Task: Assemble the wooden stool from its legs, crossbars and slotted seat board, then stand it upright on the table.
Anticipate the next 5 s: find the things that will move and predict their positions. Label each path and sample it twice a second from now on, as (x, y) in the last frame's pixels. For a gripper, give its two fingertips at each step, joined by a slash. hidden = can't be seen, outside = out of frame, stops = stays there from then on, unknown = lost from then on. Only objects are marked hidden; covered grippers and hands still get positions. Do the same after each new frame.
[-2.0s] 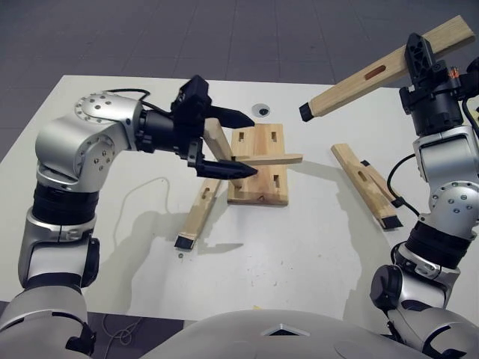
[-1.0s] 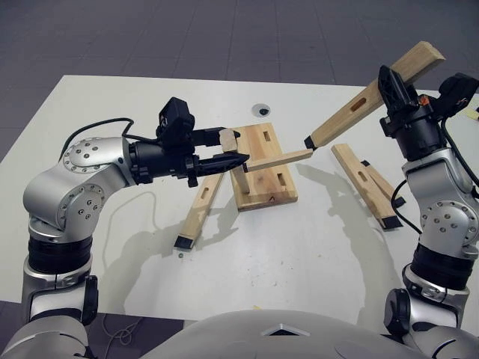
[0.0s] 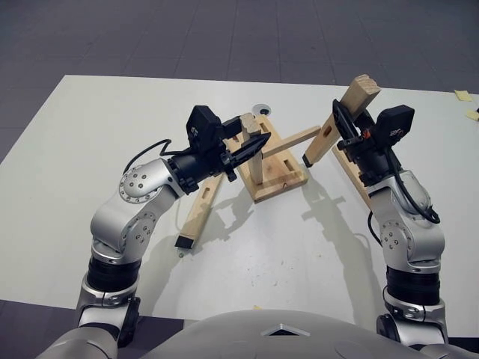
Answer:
wooden stool leg: (341, 120) (331, 117) (326, 116) (317, 118) (320, 120) (323, 122) (325, 121) (326, 120) (326, 119) (328, 118) (331, 120)
left gripper: (254, 116)/(271, 133) (252, 117)/(269, 134) (251, 117)/(269, 134) (247, 116)/(265, 133) (247, 117)/(265, 135) (249, 118)/(266, 136) (251, 117)/(267, 135) (249, 120)/(267, 138) (248, 122)/(267, 142) (246, 123)/(268, 146) (241, 120)/(272, 151)
right gripper: (335, 99)/(353, 99) (323, 96)/(341, 96) (314, 97)/(334, 96) (305, 99)/(325, 98) (310, 100)/(329, 99) (316, 102)/(334, 100) (318, 103)/(334, 101) (319, 103)/(335, 100) (319, 102)/(335, 100) (320, 102)/(337, 100) (324, 105)/(340, 101)

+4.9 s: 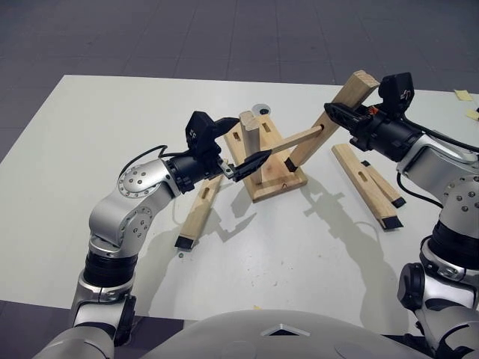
slotted wooden seat board: (265, 157) (264, 157) (262, 157) (260, 157) (259, 156) (259, 158) (256, 158) (253, 158) (252, 156) stops
wooden stool leg: (252, 147) (251, 147) (246, 149) (242, 152) (238, 153) (244, 152) (242, 152) (240, 151) stops
wooden stool leg: (332, 120) (330, 120) (325, 121) (320, 121) (316, 121) (316, 125) (313, 124) (312, 125) (312, 125) (309, 123) (307, 123)
short wooden crossbar: (291, 141) (290, 142) (286, 143) (281, 144) (278, 145) (281, 146) (278, 146) (275, 146) stops
left gripper: (241, 120)/(272, 151) (240, 121)/(272, 153) (240, 122)/(272, 153) (240, 123)/(272, 154) (240, 123)/(272, 154) (253, 112)/(286, 144) (250, 110)/(284, 141) (243, 95)/(278, 126) (237, 78)/(274, 108) (237, 73)/(276, 108) (213, 56)/(251, 77)
right gripper: (324, 105)/(341, 101) (323, 105)/(339, 102) (317, 107)/(334, 103) (311, 108)/(328, 104) (307, 109)/(324, 105) (308, 114)/(326, 109) (304, 114)/(323, 109) (304, 107)/(323, 104) (304, 87)/(326, 87) (283, 108)/(308, 112) (333, 73)/(347, 85)

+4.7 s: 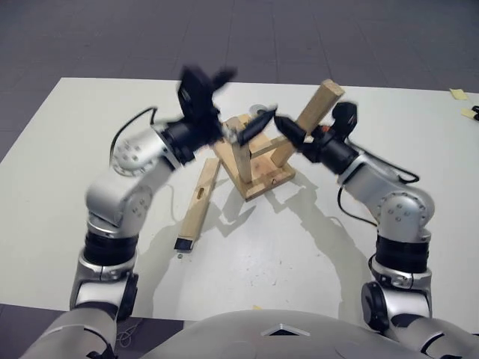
slotted wooden seat board: (251, 156) (249, 156) (250, 162) (252, 171) (254, 169) (258, 164) (263, 159) (264, 158) (263, 158) (266, 160) (269, 162)
wooden stool leg: (239, 150) (237, 148) (262, 155) (301, 167) (306, 157) (316, 132) (326, 107) (329, 102) (327, 101) (325, 98) (324, 93)
wooden stool leg: (308, 123) (307, 123) (310, 119) (317, 114) (310, 109) (293, 95) (276, 81) (273, 77) (271, 77) (265, 80) (259, 83)
wooden stool leg: (198, 203) (197, 203) (192, 210) (184, 220) stops
short wooden crossbar: (275, 144) (272, 143) (284, 143) (304, 142) (303, 134) (300, 117) (297, 101) (297, 97) (295, 96) (292, 96) (290, 96)
left gripper: (237, 70)/(276, 108) (197, 46)/(234, 57) (209, 62)/(244, 75) (231, 93)/(269, 123) (185, 76)/(227, 92) (188, 87)/(228, 102) (190, 98)/(228, 113) (201, 114)/(236, 133) (197, 125)/(230, 144) (202, 127)/(230, 152) (209, 128)/(232, 160)
right gripper: (274, 117)/(301, 122) (372, 44)/(378, 60) (441, 4)/(433, 24) (417, 28)/(398, 41) (343, 73)/(320, 76) (307, 112)/(305, 112) (270, 152)/(290, 148) (248, 160)/(273, 148) (281, 182)/(304, 164) (310, 167)/(339, 153) (335, 144)/(372, 135)

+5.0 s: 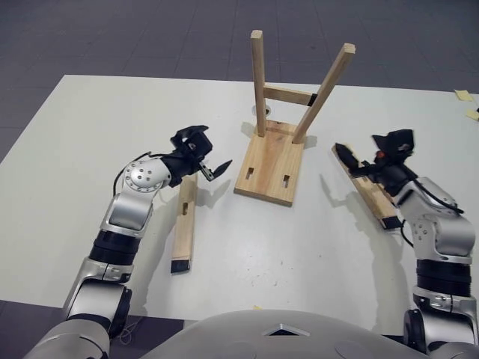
short wooden crossbar: (382, 183) (381, 183) (380, 182) (380, 182) (388, 121) (352, 56) (269, 95) (260, 98) (240, 90) (176, 170) (160, 179)
left gripper: (209, 128)/(232, 160) (190, 121)/(220, 148) (175, 116)/(210, 139) (178, 118)/(212, 142) (192, 89)/(225, 101) (235, 47)/(267, 43) (265, 47)/(295, 48) (267, 56)/(281, 58) (239, 54)/(252, 53) (171, 145)/(181, 144) (154, 156)/(162, 155)
right gripper: (335, 144)/(372, 135) (357, 171)/(390, 159) (374, 194)/(402, 179) (376, 193)/(389, 184) (382, 133)/(400, 127) (345, 74)/(367, 64) (269, 116)/(285, 100) (262, 119)/(276, 103) (260, 123)/(276, 104) (311, 130)/(349, 108) (318, 133)/(364, 108)

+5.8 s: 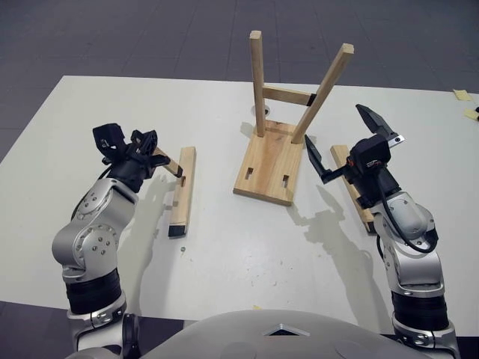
short wooden crossbar: (159, 156) (159, 156) (159, 155) (166, 160) (169, 162) (170, 159) (181, 165) (185, 165) (179, 161) (169, 158) (172, 159)
left gripper: (148, 132)/(156, 131) (148, 133)/(155, 131) (148, 133)/(155, 132) (155, 139)/(162, 137) (159, 141)/(166, 139) (162, 137)/(169, 135) (180, 142)/(188, 144) (185, 142)/(192, 144) (178, 145)/(192, 150) (154, 117)/(184, 126) (145, 61)/(187, 71)
right gripper: (305, 135)/(356, 105) (305, 135)/(356, 104) (305, 135)/(356, 104) (304, 135)/(355, 104) (303, 135)/(353, 104) (302, 135)/(351, 103) (299, 133)/(350, 102) (298, 132)/(348, 100) (298, 128)/(348, 95) (296, 129)/(346, 96) (293, 130)/(342, 98)

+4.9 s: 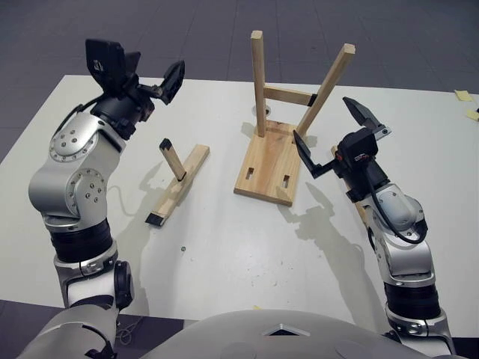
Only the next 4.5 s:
wooden stool leg: (178, 185) (178, 185) (178, 185) (179, 185) (179, 186) (178, 186) (177, 184) (146, 124) (105, 6) (267, 39)
short wooden crossbar: (173, 159) (169, 160) (170, 159) (171, 159) (171, 159) (170, 159) (169, 158) (129, 99) hidden (266, 2)
left gripper: (140, 52)/(183, 61) (165, 98)/(204, 111) (151, 73)/(195, 85) (156, 99)/(197, 108) (155, 135)/(191, 146) (153, 171)/(185, 184) (151, 193)/(176, 206) (124, 152)/(146, 159) (84, 11)/(123, 16) (228, 63)/(252, 85)
right gripper: (293, 130)/(343, 97) (290, 132)/(338, 99) (284, 133)/(332, 101) (284, 133)/(332, 101) (281, 137)/(329, 106) (279, 141)/(327, 111) (278, 142)/(325, 114) (282, 124)/(331, 98) (328, 39)/(371, 38) (312, 0)/(314, 4)

